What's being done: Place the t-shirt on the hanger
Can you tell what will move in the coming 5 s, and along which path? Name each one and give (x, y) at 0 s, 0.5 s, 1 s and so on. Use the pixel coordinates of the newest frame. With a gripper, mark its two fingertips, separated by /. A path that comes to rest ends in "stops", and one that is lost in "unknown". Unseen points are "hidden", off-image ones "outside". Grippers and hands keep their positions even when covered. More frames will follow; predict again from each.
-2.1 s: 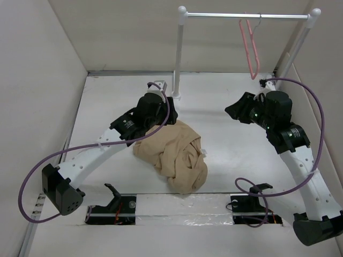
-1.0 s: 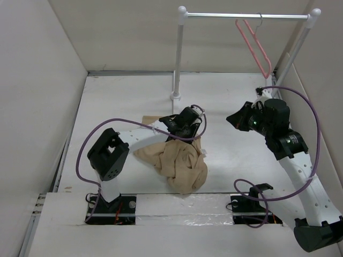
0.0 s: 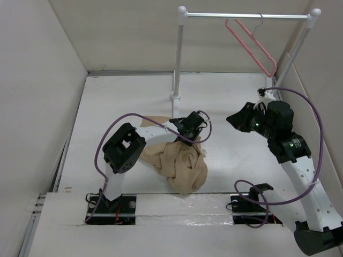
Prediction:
pink hanger: (252, 46) (253, 45) (254, 44) (254, 44) (253, 45) (252, 46) (252, 46) (252, 45) (251, 43) (255, 42) (246, 61)
robot's left gripper: (187, 140)/(191, 142) (188, 141)/(190, 142) (191, 135)/(192, 136) (189, 127)/(191, 128) (188, 123)/(190, 124) (187, 116)/(189, 117) (187, 119)/(189, 120) (187, 121)/(189, 122) (187, 121)/(189, 122) (187, 121)/(189, 122) (185, 119)/(186, 120)
robot's right gripper: (227, 118)/(228, 118) (226, 118)/(228, 118) (224, 123)/(224, 123) (209, 134)/(216, 135) (207, 116)/(207, 116) (258, 37)/(276, 39) (259, 53)/(278, 53) (258, 53)/(275, 52) (258, 51)/(262, 51) (258, 47)/(258, 47) (250, 65)/(250, 65)

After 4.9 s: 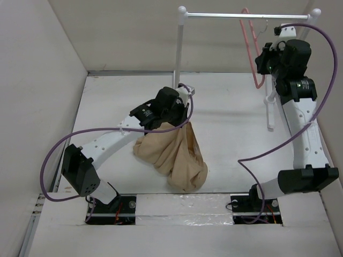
tan t-shirt: (173, 150) (171, 148) (171, 147) (171, 147) (171, 145) (172, 143) (172, 142) (171, 136) (169, 117) (167, 103) (168, 102)
pink hanger: (254, 48) (226, 96) (220, 142) (213, 147) (198, 143) (191, 136) (187, 129) (179, 115) (170, 91) (175, 79) (179, 81)
robot's left gripper: (186, 120)/(188, 121) (179, 111)/(181, 112) (182, 106)/(184, 106) (182, 106)/(183, 106) (186, 109)/(187, 109) (179, 101)/(181, 102) (179, 98)/(181, 99) (180, 99)/(182, 99) (174, 94)/(176, 95) (161, 90)/(172, 92) (164, 61)/(178, 57)
robot's right gripper: (257, 58)/(257, 58) (233, 106)/(233, 106) (229, 151)/(229, 151) (222, 155)/(222, 155) (206, 150)/(206, 150) (202, 144)/(202, 144) (199, 135)/(199, 135) (185, 121)/(185, 121) (176, 101)/(176, 101) (182, 91)/(182, 91) (188, 94)/(188, 94)

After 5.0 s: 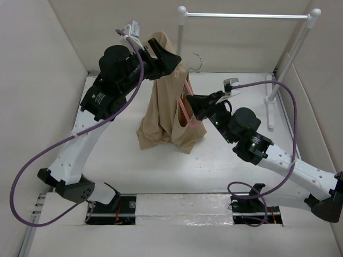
tan t-shirt: (168, 102) (168, 104) (167, 103) (166, 104) (166, 104) (167, 104) (167, 105) (168, 106) (168, 111) (168, 115) (167, 119)
pink hanger: (180, 81) (177, 83) (175, 83) (171, 86) (171, 88) (172, 87) (173, 85) (175, 84) (174, 90) (173, 94) (173, 99)
robot's left gripper: (166, 61)/(180, 57) (176, 64)/(184, 61) (180, 68)/(182, 67) (175, 75)/(177, 73) (176, 74)/(179, 73) (177, 74)/(180, 73) (174, 58)/(177, 57) (177, 68)/(179, 67) (174, 82)/(176, 81) (173, 109)/(175, 108) (174, 112)/(176, 110)
robot's right gripper: (188, 94)/(188, 94) (185, 96)/(185, 96) (179, 100)/(179, 100) (195, 106)/(195, 106) (179, 130)/(185, 128) (177, 129)/(177, 129) (184, 131)/(184, 131) (189, 131)/(189, 131) (172, 131)/(172, 131) (171, 138)/(177, 137) (178, 138)/(183, 137)

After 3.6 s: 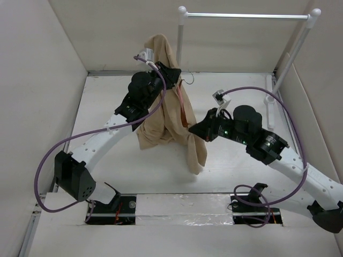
tan t-shirt: (169, 107) (168, 111) (168, 116) (167, 120) (167, 124) (166, 129) (166, 133) (165, 137) (165, 139) (165, 138) (170, 137)
pink hanger: (175, 86) (174, 90) (173, 95) (173, 99) (172, 104) (171, 109) (170, 113) (170, 118) (169, 120) (168, 119) (174, 116)
robot's left gripper: (177, 70)/(179, 69) (173, 83)/(175, 82) (173, 110)/(175, 109) (174, 111)/(176, 110) (175, 113)/(177, 111) (173, 115)/(174, 113) (174, 115)/(175, 114) (174, 115)/(176, 114) (173, 114)/(175, 112) (173, 115)/(174, 113) (160, 102)/(170, 95)
robot's right gripper: (188, 129)/(188, 129) (172, 132)/(172, 132) (171, 139)/(178, 137) (177, 139)/(183, 138) (177, 131)/(177, 131) (184, 116)/(184, 116) (185, 119)/(185, 119) (180, 121)/(188, 120) (169, 140)/(178, 138) (171, 145)/(173, 145) (182, 144)/(182, 144)

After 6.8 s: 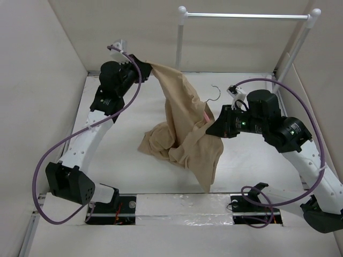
pink hanger: (196, 105) (196, 104) (195, 102) (195, 100) (194, 99) (194, 97) (194, 95) (194, 95) (194, 95) (193, 95) (191, 93)
robot's left gripper: (150, 65)/(152, 64) (136, 53)/(137, 52) (123, 53)/(125, 52) (113, 52)/(115, 51) (144, 60)/(153, 58) (182, 84)/(192, 81) (189, 84)/(198, 79) (193, 82)/(196, 79) (191, 86)/(197, 82) (192, 88)/(197, 85) (194, 84)/(198, 81)
robot's right gripper: (206, 131)/(207, 131) (208, 129)/(208, 129) (212, 110)/(212, 110) (215, 115)/(215, 115) (217, 105)/(217, 105) (211, 112)/(211, 112) (207, 110)/(207, 110) (200, 112)/(200, 112) (204, 111)/(204, 111) (204, 111)/(204, 111) (201, 109)/(201, 109)

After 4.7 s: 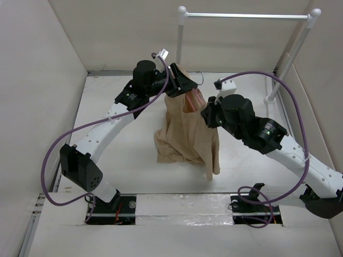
tan t-shirt: (187, 126) (185, 123) (183, 120) (181, 118) (179, 115) (178, 113) stops
pink hanger: (193, 95) (190, 92) (189, 90) (188, 89) (187, 86) (184, 83) (183, 83) (182, 82) stops
robot's left gripper: (192, 88)/(197, 85) (194, 84)/(198, 81) (193, 82)/(195, 80) (194, 84)/(196, 82) (192, 81)/(193, 79) (190, 78)/(191, 77) (188, 78)/(190, 76) (188, 77)/(190, 76) (188, 76)/(189, 75) stops
robot's right gripper: (203, 111)/(203, 111) (198, 108)/(199, 108) (193, 110)/(194, 109) (197, 114)/(208, 112) (200, 137)/(202, 137) (198, 137)/(198, 137) (208, 134)/(208, 134) (196, 137)/(204, 135) (199, 135)/(199, 135) (213, 135)/(213, 135) (216, 128)/(216, 128)

